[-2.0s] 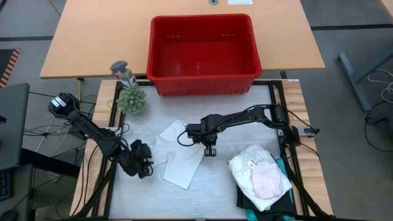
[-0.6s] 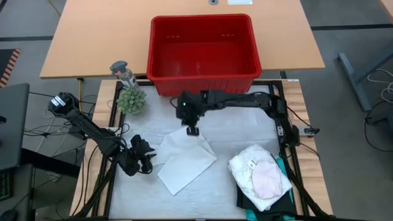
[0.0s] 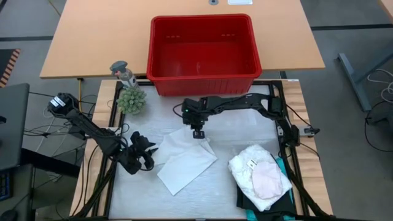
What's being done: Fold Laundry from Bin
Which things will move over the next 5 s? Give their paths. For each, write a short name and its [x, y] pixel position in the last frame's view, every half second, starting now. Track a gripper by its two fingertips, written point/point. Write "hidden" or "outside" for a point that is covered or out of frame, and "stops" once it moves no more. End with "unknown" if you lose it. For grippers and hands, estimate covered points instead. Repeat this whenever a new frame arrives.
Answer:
small white garment: [184, 158] [184, 158] [184, 158] [185, 157] [190, 144] stops
robot's left gripper: [157, 145]/[159, 148] [157, 141]/[159, 145] [157, 141]/[159, 144] [157, 141]/[159, 144] [158, 141]/[160, 144] [171, 152]/[170, 161] [178, 167]/[174, 178] [178, 167]/[178, 178] [169, 170]/[170, 180] [170, 172]/[170, 173] [170, 172]/[170, 172]
robot's right gripper: [191, 129]/[191, 129] [201, 125]/[201, 124] [190, 126]/[190, 125] [195, 126]/[195, 126] [202, 118]/[202, 118] [205, 109]/[205, 106] [225, 109]/[228, 102] [234, 118]/[235, 110] [227, 132]/[227, 125] [221, 143]/[220, 136] [216, 159]/[212, 152]

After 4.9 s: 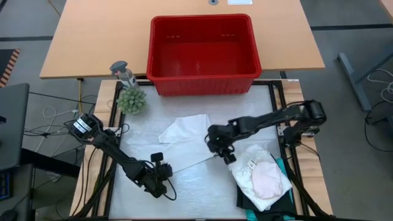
small white garment: [190, 143] [190, 142] [191, 142] [191, 142] [192, 141] [193, 141] [193, 137] [193, 132] [193, 126] [191, 120] [190, 115]
robot's left gripper: [170, 171]/[170, 171] [170, 171]/[170, 171] [170, 171]/[170, 171] [170, 171]/[170, 171] [173, 172]/[173, 172] [174, 160]/[174, 160] [172, 143]/[172, 143] [170, 136]/[170, 136] [170, 129]/[170, 129] [169, 122]/[169, 122] [167, 117]/[167, 117]
robot's right gripper: [214, 156]/[210, 149] [217, 162]/[214, 154] [216, 158]/[213, 151] [217, 153]/[215, 148] [221, 150]/[221, 149] [220, 146]/[220, 146] [218, 129]/[218, 128] [214, 123]/[214, 123] [213, 116]/[213, 115] [210, 109]/[210, 108] [207, 102]/[208, 100]

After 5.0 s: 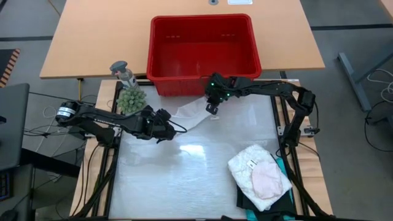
small white garment: [190, 115] [190, 116] [189, 116] [189, 117] [191, 123] [197, 142] [200, 151] [200, 151] [200, 151] [200, 151] [199, 146]
robot's left gripper: [167, 117]/[167, 117] [161, 111]/[164, 113] [168, 115]/[170, 118] [169, 121]/[171, 123] [169, 125]/[171, 127] [168, 127]/[170, 129] [167, 128]/[169, 131] [159, 126]/[161, 128] [149, 122]/[151, 124] stops
robot's right gripper: [207, 102]/[208, 100] [202, 104]/[205, 99] [207, 117]/[205, 111] [199, 121]/[197, 114] [195, 121]/[195, 116] [204, 146]/[203, 142] [194, 147]/[192, 143] [192, 144]/[189, 136] [193, 147]/[189, 140] [195, 147]/[194, 145] [194, 138]/[194, 138]

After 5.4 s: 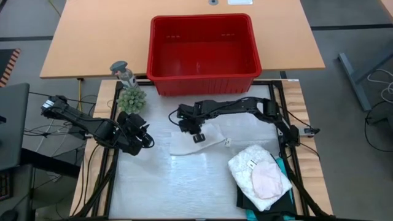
robot's left gripper: [147, 122]/[150, 125] [151, 123]/[153, 125] [178, 137]/[178, 137] [180, 138]/[180, 138] [180, 136]/[180, 136] [181, 139]/[181, 139] [182, 140]/[182, 140] [183, 141]/[183, 141] [186, 124]/[186, 124] [197, 130]/[197, 130] [199, 131]/[199, 131]
robot's right gripper: [190, 133]/[189, 130] [203, 123]/[202, 115] [208, 123]/[208, 116] [210, 125]/[209, 119] [209, 124]/[209, 123] [213, 120]/[213, 120] [223, 119]/[223, 119] [225, 115]/[225, 112] [226, 116]/[226, 112] [228, 137]/[229, 134] [228, 145]/[229, 142]

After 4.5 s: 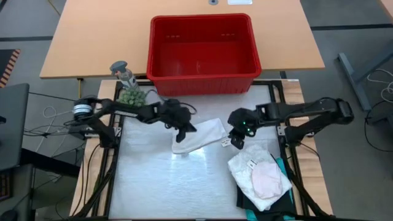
small white garment: [198, 136] [198, 136] [198, 131] [198, 134] [197, 134] [194, 137] [190, 139] stops
robot's left gripper: [197, 130]/[197, 130] [199, 131]/[199, 131] [193, 128]/[193, 128] [194, 131]/[194, 131] [194, 130]/[194, 130] [187, 131]/[187, 131] [187, 134]/[187, 134] [189, 133]/[189, 133] [177, 126]/[177, 126] [178, 128]/[178, 128] [180, 126]/[184, 129]
robot's right gripper: [228, 137]/[229, 134] [228, 145]/[229, 142] [219, 137]/[224, 135] [210, 136]/[218, 135] [207, 132]/[215, 132] [203, 131]/[211, 131] [200, 129]/[207, 128] [200, 130]/[207, 128] [197, 131]/[204, 130] stops

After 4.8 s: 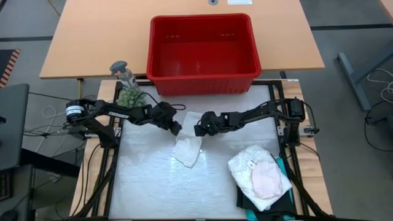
small white garment: [188, 139] [189, 139] [189, 139] [191, 137] [194, 123] [198, 109] [202, 104] [204, 127] [205, 138] stops
robot's left gripper: [181, 127]/[182, 128] [179, 130]/[183, 133] [180, 131]/[181, 132] [183, 131]/[183, 131] [190, 129]/[190, 129] [193, 113]/[193, 113] [195, 98]/[195, 98] [187, 136]/[187, 137] [188, 142]/[188, 142] [181, 133]/[181, 133] [175, 134]/[175, 134]
robot's right gripper: [197, 133]/[204, 132] [198, 135]/[205, 133] [198, 136]/[204, 134] [201, 135]/[201, 135] [201, 131]/[201, 131] [207, 117]/[207, 117] [207, 98]/[207, 98] [208, 139]/[208, 139] [215, 154]/[217, 150] [210, 158]/[209, 148] [209, 158]/[207, 145]

